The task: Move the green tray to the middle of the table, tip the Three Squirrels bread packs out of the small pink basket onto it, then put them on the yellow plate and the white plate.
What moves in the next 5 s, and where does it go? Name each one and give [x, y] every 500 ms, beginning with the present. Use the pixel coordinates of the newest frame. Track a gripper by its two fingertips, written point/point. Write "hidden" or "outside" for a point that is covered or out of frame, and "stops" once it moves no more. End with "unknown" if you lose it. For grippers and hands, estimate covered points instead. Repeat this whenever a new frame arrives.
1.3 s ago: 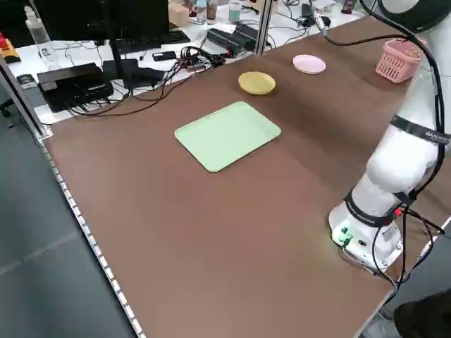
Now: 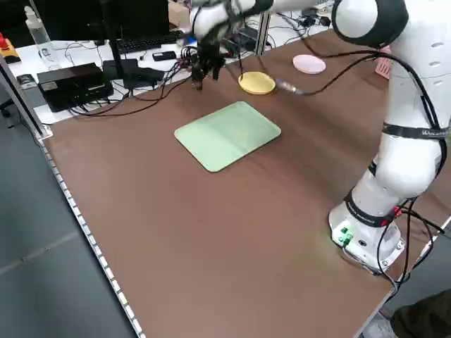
green tray: [228, 136] [228, 136] [228, 136] [228, 136] [241, 131] [255, 126] [286, 118] [316, 110] [340, 104] [338, 106] [338, 107]
left gripper: [199, 89]/[216, 80] [195, 110]/[209, 101] [191, 131]/[203, 122] [187, 152]/[197, 144] [205, 148]/[211, 143] [223, 144]/[225, 142] [254, 132]/[256, 129] [286, 119]/[288, 116] [308, 106]/[312, 102] [290, 92]/[302, 86] [268, 71]/[285, 64]

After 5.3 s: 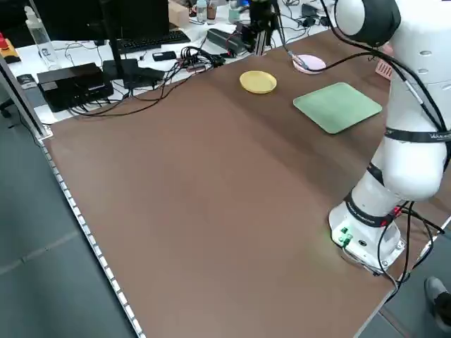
small pink basket: [402, 60] [402, 60] [402, 60] [402, 56] [401, 50] [401, 44] [392, 36] [383, 32] [369, 46] [354, 59] [349, 65]
left gripper: [250, 51]/[269, 45] [243, 33]/[262, 27] [235, 15]/[255, 10] outside outside outside outside [256, 13]/[277, 6] [256, 14]/[276, 8] [255, 15]/[275, 11] [253, 18]/[274, 12]
right gripper: outside outside [391, 67]/[400, 58] [392, 62]/[400, 54] [395, 54]/[400, 49] [397, 46]/[400, 44] [391, 35]/[394, 32] [383, 27]/[386, 25] [369, 38]/[372, 35] [355, 49]/[358, 46] [351, 51]/[353, 48]

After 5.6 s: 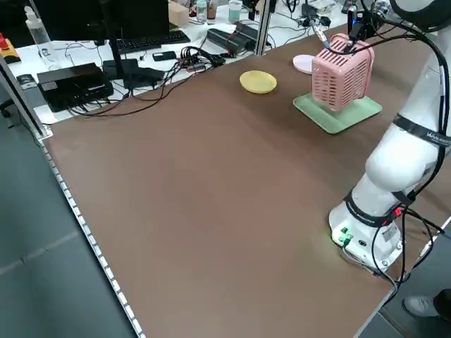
small pink basket: [342, 73] [340, 73] [337, 74] [338, 75] [338, 76] [339, 77] [338, 76] [338, 76] [339, 77] [336, 75] [331, 70]
right gripper: [345, 54]/[348, 51] [346, 54]/[348, 50] [347, 53]/[349, 49] [349, 54]/[351, 50] [352, 54]/[353, 51] [353, 55]/[354, 51] [354, 54]/[355, 51] [356, 54]/[356, 50] [358, 54]/[359, 50] [357, 52]/[357, 48] [353, 50]/[353, 46]

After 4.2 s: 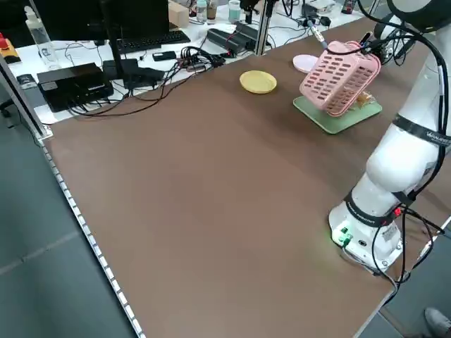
small pink basket: [340, 77] [334, 73] [328, 69] [323, 64] [322, 59] [320, 54] [319, 49] [334, 33] [349, 30] [364, 34] [378, 39]
left gripper: [249, 24]/[269, 18] [249, 23]/[270, 17] [250, 23]/[271, 17] [250, 23]/[271, 16] [249, 24]/[270, 17] [248, 25]/[269, 19] [247, 26]/[268, 20] [242, 47]/[263, 41] [256, 65]/[275, 60] [278, 78]/[295, 73] [301, 89]/[315, 84]
right gripper: [359, 54]/[359, 50] [355, 51]/[355, 47] [351, 49]/[351, 45] [347, 46]/[347, 42] [347, 41]/[347, 36] [347, 35]/[347, 31] [347, 29]/[347, 25] [361, 11]/[362, 7] [368, 5]/[370, 2] [376, 14]/[379, 11] [386, 26]/[389, 23]

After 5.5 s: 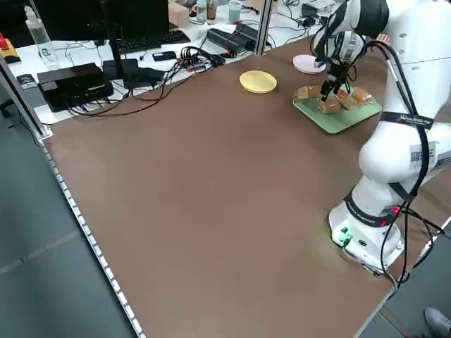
small pink basket: [392, 44] [392, 49] [393, 55] stops
wrapped bread pack: [329, 105] [330, 106] [332, 107] [331, 111] [330, 115] stops
left gripper: [323, 101]/[335, 94] [322, 103]/[334, 97] [322, 106]/[332, 99] [320, 109]/[331, 102] [319, 113]/[330, 106] [323, 103]/[332, 97] [331, 85]/[337, 79] [337, 76]/[341, 72] [338, 82]/[342, 78] [340, 87]/[343, 84] [342, 92]/[344, 89]

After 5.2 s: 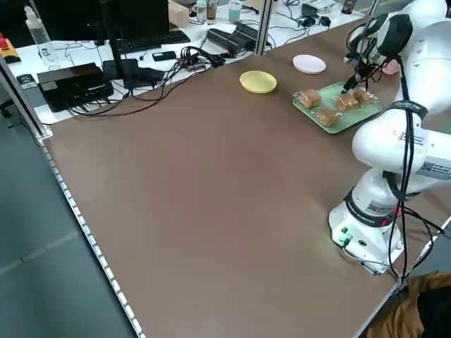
wrapped bread pack: [363, 96] [366, 100] [369, 103] stops
wrapped bread pack: [347, 102] [349, 104] [350, 107] [351, 107] [351, 107] [351, 107] [351, 107] [351, 107] [352, 108] [344, 95] [337, 83]
left gripper: [342, 93]/[345, 90] [351, 96]/[353, 93] [354, 98]/[357, 95] [354, 94]/[357, 91] [350, 94]/[355, 90] [345, 95]/[352, 91] [346, 101]/[353, 96] [348, 107]/[354, 101] [350, 113]/[356, 106] [343, 100]/[349, 94] [336, 87]/[342, 81]

